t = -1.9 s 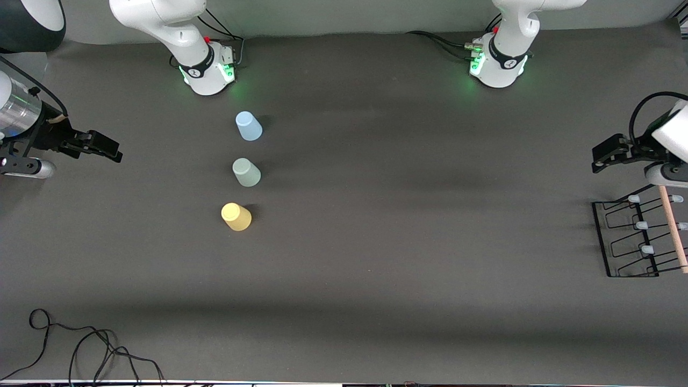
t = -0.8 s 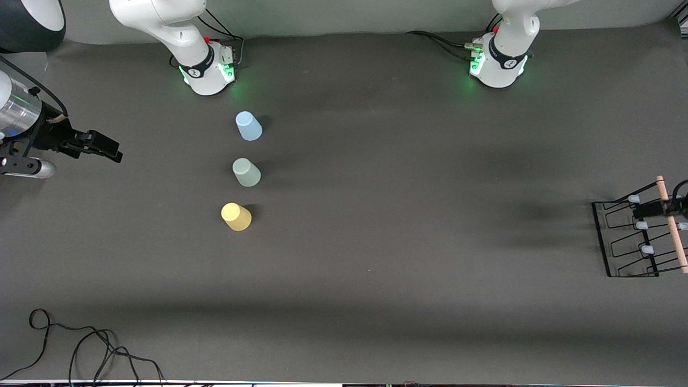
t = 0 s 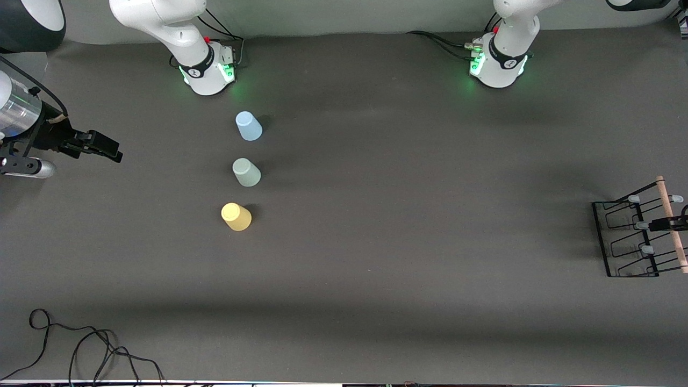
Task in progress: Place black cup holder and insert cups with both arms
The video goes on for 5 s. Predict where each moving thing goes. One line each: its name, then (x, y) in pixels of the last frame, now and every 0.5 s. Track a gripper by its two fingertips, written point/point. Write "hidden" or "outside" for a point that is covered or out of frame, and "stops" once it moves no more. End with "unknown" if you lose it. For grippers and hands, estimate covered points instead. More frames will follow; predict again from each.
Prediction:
black wire cup holder with wooden handle: (642, 232) (639, 231) (643, 239) (562, 222) (467, 214) (402, 200) (370, 192) stops
robot's left gripper: (653, 227)/(682, 225) (662, 226)/(668, 227) (664, 230)/(672, 231) (585, 216)/(592, 217) (475, 207)/(482, 207) (380, 189)/(385, 189) (366, 179)/(371, 178) (369, 182)/(375, 181) (358, 186)/(387, 184) (410, 189)/(448, 185) (494, 199)/(536, 199)
robot's right gripper: (81, 155)/(119, 159) (81, 155)/(119, 159) (81, 155)/(119, 159) (81, 155)/(119, 159) (81, 155)/(119, 158) (81, 155)/(119, 158) (80, 155)/(119, 159) (80, 155)/(118, 159) (79, 155)/(117, 159) (86, 154)/(122, 158) (128, 150)/(162, 156)

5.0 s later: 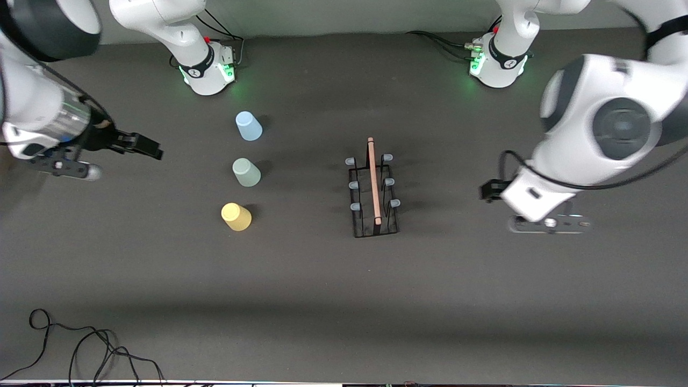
pale green cup: (246, 172) (246, 172) (246, 172) (246, 172) (246, 172) (246, 172) (251, 172) (253, 173) (254, 165) (287, 152) (319, 155)
robot's left gripper: (494, 199)/(536, 199) (567, 175)/(610, 179) (580, 186)/(624, 188) (588, 187)/(633, 189) (589, 185)/(634, 188) (585, 184)/(631, 187) (589, 182)/(636, 185) (585, 182)/(631, 185) (594, 177)/(640, 178) (598, 177)/(645, 177) (602, 176)/(649, 176)
robot's right gripper: (128, 150)/(162, 156) (173, 148)/(203, 151) (206, 153)/(234, 155) (221, 167)/(248, 168) (224, 172)/(250, 173) (228, 171)/(254, 172) (239, 168)/(259, 169) (241, 169)/(259, 170) (241, 158)/(260, 162) (275, 142)/(296, 149) (323, 145)/(342, 153)

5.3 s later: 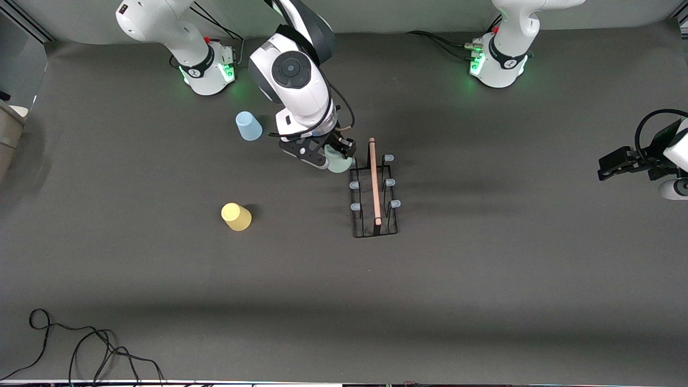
pale green cup: (338, 157) (341, 159) (346, 165) (350, 169) stops
robot's left gripper: (602, 176)/(649, 176) (602, 176)/(649, 176) (604, 177)/(652, 177) (607, 177)/(655, 177) (606, 178)/(654, 177) (594, 183)/(640, 178) (590, 183)/(636, 179) stops
robot's right gripper: (326, 147)/(345, 156) (329, 148)/(348, 158) (337, 155)/(356, 164) (340, 159)/(358, 168) (338, 158)/(363, 170) (310, 157)/(338, 170) (243, 189)/(275, 197) (209, 215)/(239, 220) (217, 217)/(246, 220) stops

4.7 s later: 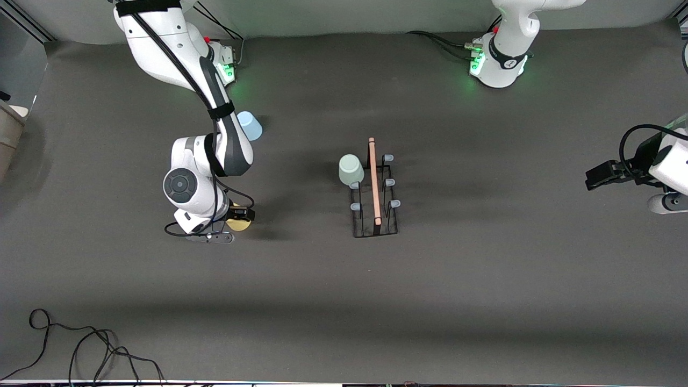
yellow cup: (237, 216) (238, 215) (239, 208) (257, 204) (310, 212) (347, 211) (358, 208) stops
robot's left gripper: (590, 186)/(635, 181) (590, 186)/(635, 181) (590, 186)/(635, 181) (590, 186)/(635, 181) (590, 186)/(635, 181) (593, 186)/(638, 181) (607, 178)/(654, 172) (607, 183)/(652, 176) (606, 186)/(651, 180) (608, 187)/(654, 180) (614, 187)/(659, 179)
robot's right gripper: (219, 216)/(247, 219) (225, 214)/(245, 215) (225, 205)/(246, 206) (244, 199)/(266, 203) (297, 204)/(318, 212) (341, 199)/(361, 209) (345, 198)/(366, 207) (344, 199)/(371, 211) (326, 196)/(356, 210) (229, 179)/(264, 190) (112, 166)/(151, 170)

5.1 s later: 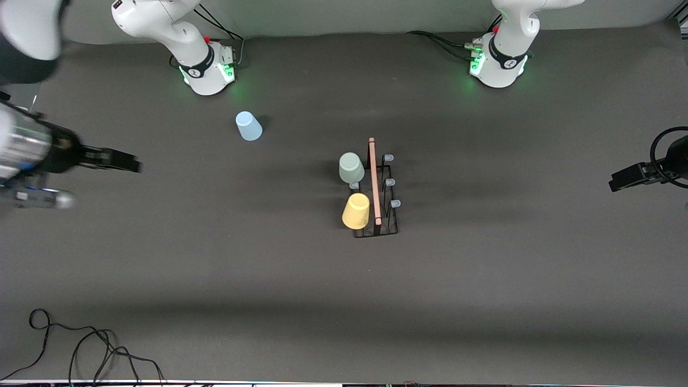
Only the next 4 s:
robot's left gripper: (614, 187)/(659, 179) (613, 188)/(658, 180) (621, 190)/(665, 182) (618, 193)/(661, 185) (606, 193)/(650, 186) (600, 188)/(645, 182) stops
robot's right gripper: (96, 163)/(135, 167) (37, 155)/(78, 157) (50, 173)/(93, 173) (56, 178)/(98, 177) (48, 176)/(89, 174) (54, 169)/(94, 165) (64, 164)/(103, 160) (57, 168)/(97, 165) (61, 169)/(101, 165)

